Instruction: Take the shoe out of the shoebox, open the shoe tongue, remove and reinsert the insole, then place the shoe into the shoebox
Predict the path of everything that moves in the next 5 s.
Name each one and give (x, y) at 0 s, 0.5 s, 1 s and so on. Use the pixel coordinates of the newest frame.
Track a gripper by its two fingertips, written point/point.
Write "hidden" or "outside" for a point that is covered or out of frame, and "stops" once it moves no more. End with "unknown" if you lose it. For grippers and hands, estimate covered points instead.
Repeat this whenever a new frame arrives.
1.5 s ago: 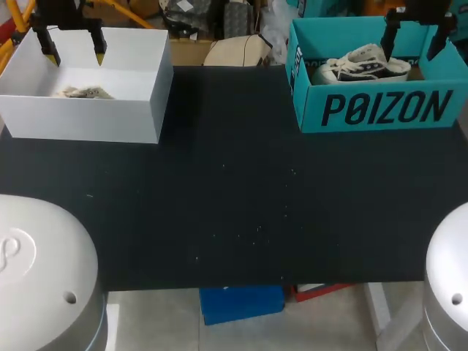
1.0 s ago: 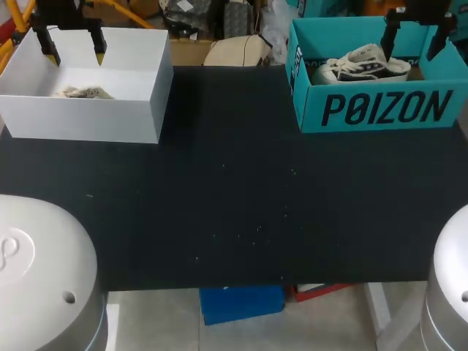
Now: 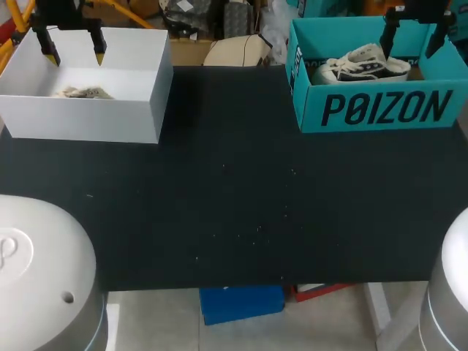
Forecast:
robot's right gripper: (387, 58)/(424, 57) (382, 46)/(411, 33) (387, 51)/(403, 28) (393, 56)/(400, 28) (385, 52)/(392, 25) (373, 35)/(375, 18) (385, 44)/(383, 33) (379, 59)/(376, 50) (378, 69)/(375, 60) (372, 78)/(369, 70) (368, 83)/(366, 78)

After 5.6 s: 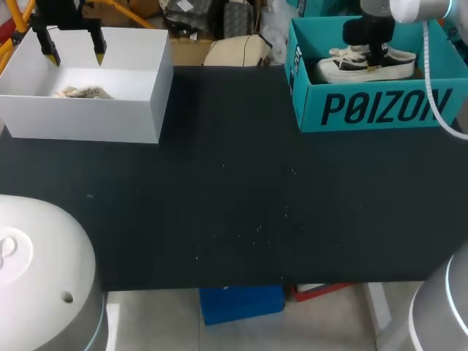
black and white canvas shoe: (366, 64) (369, 45) (380, 24) (341, 28) (288, 70) (260, 111) (249, 139) (238, 167) (233, 178) stops
robot's right gripper: (370, 70)/(370, 69) (373, 49)/(373, 48) (383, 29)/(383, 29) (349, 29)/(349, 28) (286, 77)/(287, 76) (250, 140)/(251, 139) (235, 174)/(235, 174) (234, 189)/(237, 176) (233, 164)/(237, 131) (252, 160)/(254, 128) (256, 161)/(258, 129)

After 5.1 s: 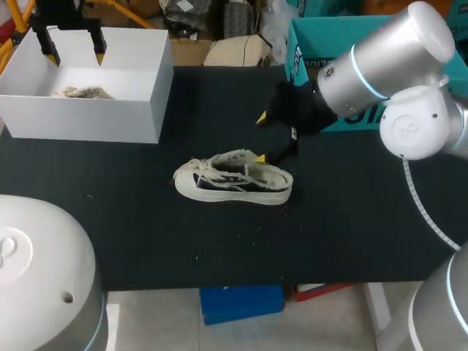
robot's left gripper: (59, 63)/(97, 63) (59, 63)/(97, 63) (59, 63)/(97, 63) (59, 63)/(97, 63) (59, 63)/(97, 63) (59, 63)/(97, 63) (59, 63)/(97, 63) (67, 60)/(105, 60) (112, 76)/(150, 78) (145, 93)/(183, 96) (141, 93)/(179, 97)
robot's right gripper: (256, 161)/(258, 129) (258, 161)/(260, 129) (284, 175)/(287, 144) (281, 191)/(284, 162) (275, 197)/(280, 170) (270, 201)/(274, 174) (266, 203)/(271, 178) stops

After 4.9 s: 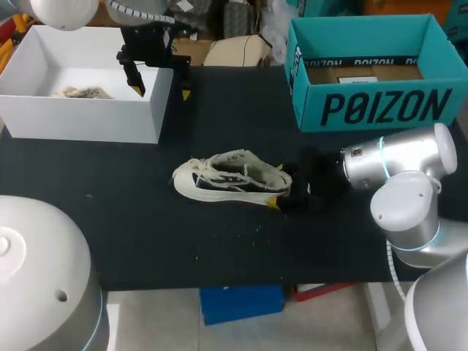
robot's left gripper: (143, 93)/(181, 96) (170, 109)/(209, 115) (199, 142)/(236, 151) (212, 161)/(247, 173) (214, 167)/(248, 181) (224, 169)/(238, 175) (240, 166)/(240, 166) (228, 151)/(229, 152) (196, 155)/(197, 156) (173, 158)/(187, 162) (143, 163)/(179, 172)

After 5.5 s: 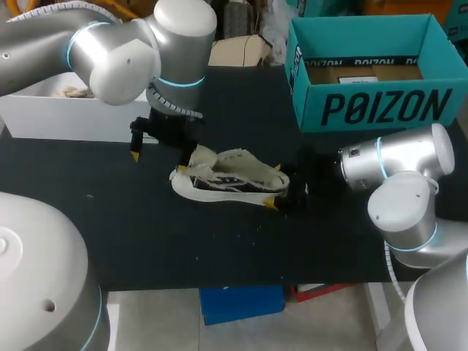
robot's left gripper: (143, 160)/(179, 170) (180, 116)/(199, 125) (226, 133)/(226, 133) (227, 135)/(227, 135) (225, 132)/(225, 132) (232, 145)/(232, 145) (229, 161)/(229, 161) (233, 166)/(233, 166) (231, 162)/(231, 162) (236, 169)/(236, 169) (239, 189)/(239, 189)

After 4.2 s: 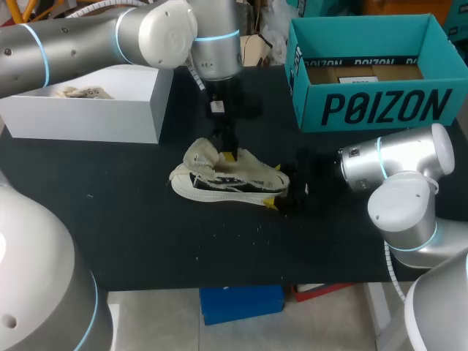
robot's left gripper: (233, 162)/(233, 162) (237, 178)/(237, 178) (238, 193)/(238, 193) (239, 196)/(239, 196) (239, 197)/(239, 197) (242, 194)/(238, 201) (240, 191)/(238, 200) (235, 187)/(232, 197) (235, 187)/(234, 199) (236, 179)/(235, 193) (238, 173)/(237, 188)

